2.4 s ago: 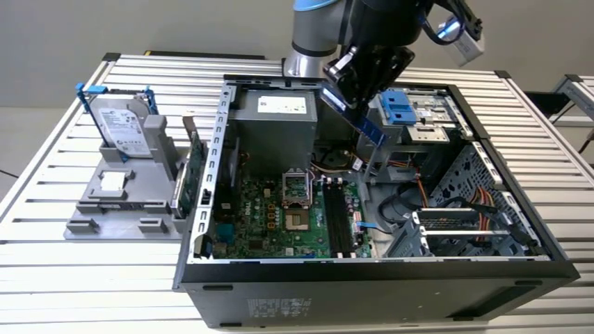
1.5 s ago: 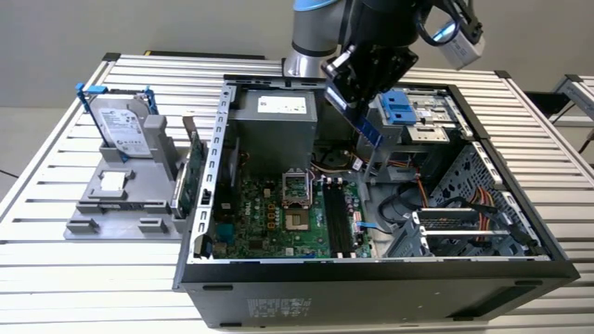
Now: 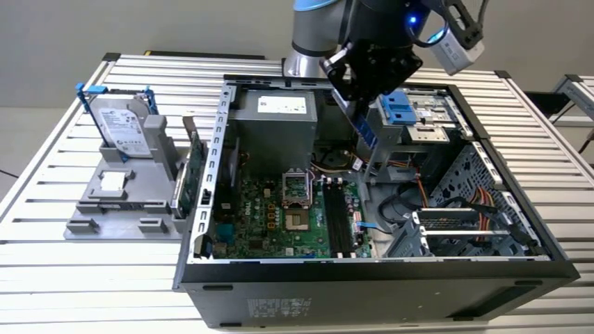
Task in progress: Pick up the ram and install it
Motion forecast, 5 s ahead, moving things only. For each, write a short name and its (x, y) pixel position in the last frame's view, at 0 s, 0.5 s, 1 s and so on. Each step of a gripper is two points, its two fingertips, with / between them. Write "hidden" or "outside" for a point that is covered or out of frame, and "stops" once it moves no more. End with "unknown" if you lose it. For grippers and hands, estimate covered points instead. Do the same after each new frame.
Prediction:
black RAM stick: (355, 116) (355, 116) (356, 116) (356, 116) (357, 116) (359, 116) (360, 116) (361, 117) (362, 119) (364, 122) (364, 125)
gripper: (354, 117)/(354, 117) (355, 117)/(355, 117) (356, 117)/(356, 117) (356, 117)/(356, 117) (358, 117)/(358, 117) (360, 117)/(360, 117) (360, 118)/(360, 118) (361, 118)/(361, 118) (362, 121)/(362, 121) (363, 124)/(363, 124) (363, 126)/(363, 126)

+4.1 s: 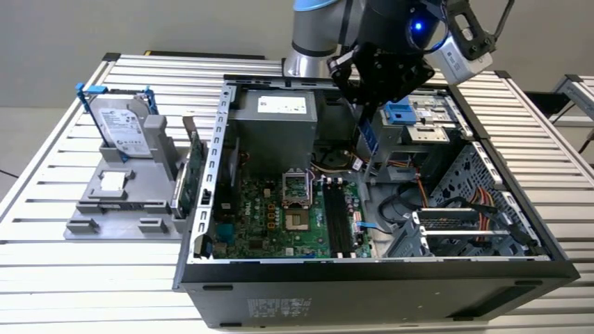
black RAM stick: (363, 120) (364, 122) (364, 125) (364, 128) stops

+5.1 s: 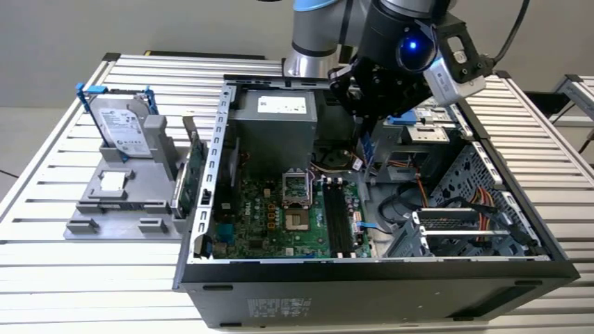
black RAM stick: (363, 133) (362, 134) (362, 136) (362, 138) (361, 140) (361, 142) (361, 142) stops
gripper: (363, 133)/(363, 133) (363, 134)/(363, 134) (363, 137)/(363, 137) (364, 140)/(364, 140) (363, 142)/(363, 142) (363, 143)/(363, 143) (362, 145)/(362, 145) stops

